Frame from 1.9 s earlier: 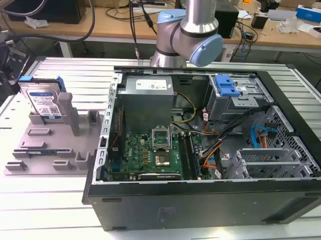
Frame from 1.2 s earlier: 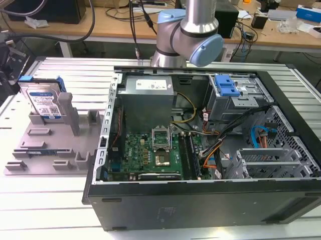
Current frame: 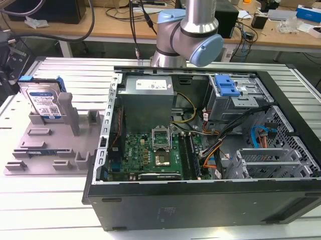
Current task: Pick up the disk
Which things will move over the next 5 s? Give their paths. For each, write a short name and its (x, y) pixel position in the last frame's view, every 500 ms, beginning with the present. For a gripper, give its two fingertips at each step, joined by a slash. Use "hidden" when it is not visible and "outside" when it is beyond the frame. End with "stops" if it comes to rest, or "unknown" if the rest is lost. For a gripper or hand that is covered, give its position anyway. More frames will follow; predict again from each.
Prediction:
gripper: (14, 94)/(0, 96) (14, 94)/(0, 97) (14, 94)/(0, 98) (14, 94)/(0, 98) (14, 94)/(0, 101) (14, 94)/(0, 102) (18, 92)/(0, 102) (22, 90)/(0, 102) (24, 89)/(0, 101) (23, 88)/(2, 102) (22, 88)/(4, 102)

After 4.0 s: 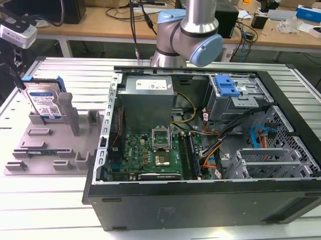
gripper: (24, 89)/(0, 101) (23, 88)/(2, 102) (22, 88)/(4, 102) (22, 88)/(6, 102) (21, 88)/(8, 102) (22, 86)/(10, 100) (24, 83)/(13, 96) (26, 79)/(17, 93) (29, 75)/(20, 88) (32, 71)/(23, 83) (32, 71)/(23, 83)

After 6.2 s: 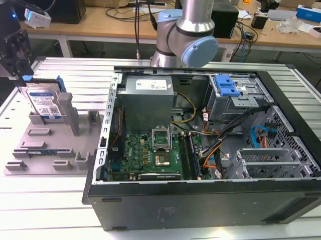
gripper: (32, 74)/(24, 86) (32, 76)/(24, 88) (32, 78)/(25, 90) (33, 79)/(26, 91) (33, 80)/(26, 92) (33, 81)/(26, 93) (33, 81)/(26, 93) (34, 82)/(27, 94) (33, 84)/(27, 94) (32, 85)/(27, 94) (31, 87)/(27, 94)

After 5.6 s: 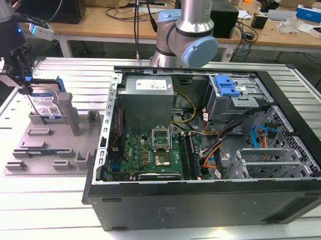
hard disk in blue caddy: (46, 101) (46, 101) (46, 101) (46, 100) (46, 100) (44, 96) (40, 89) (35, 80) (31, 72) (27, 60) (21, 45)
gripper: (31, 89)/(28, 94) (31, 89)/(28, 94) (31, 89)/(28, 94) (30, 88)/(27, 94) (30, 88)/(27, 93) (27, 83)/(24, 89) (23, 76)/(20, 81) (17, 65)/(14, 70) (11, 54)/(8, 59) (4, 39)/(2, 44) outside

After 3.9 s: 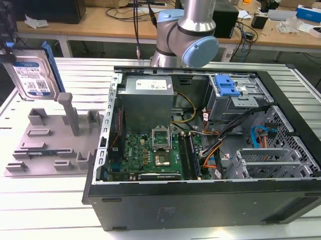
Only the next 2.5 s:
hard disk in blue caddy: (32, 74) (28, 62) (22, 47) (18, 36) (17, 32) (17, 32)
gripper: (13, 56)/(9, 62) (5, 42)/(3, 47) outside outside outside outside

